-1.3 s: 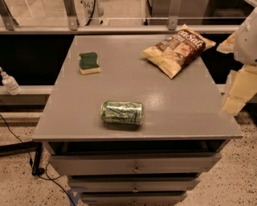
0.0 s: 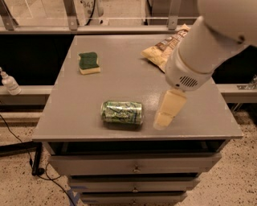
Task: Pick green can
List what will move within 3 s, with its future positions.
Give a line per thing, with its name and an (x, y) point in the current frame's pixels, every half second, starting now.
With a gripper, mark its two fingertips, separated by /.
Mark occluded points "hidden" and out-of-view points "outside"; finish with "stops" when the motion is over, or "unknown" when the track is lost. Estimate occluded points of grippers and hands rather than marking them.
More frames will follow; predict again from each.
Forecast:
green soda can: (122, 112) (122, 112) (122, 112) (122, 111) (124, 109) (124, 102) (126, 90)
robot gripper with tan fingers: (159, 127)/(161, 105) (140, 130)/(142, 106) (125, 132)/(128, 106) (117, 130)/(121, 106) (116, 121)/(119, 105) (116, 112)/(120, 98) (116, 99)/(121, 87)

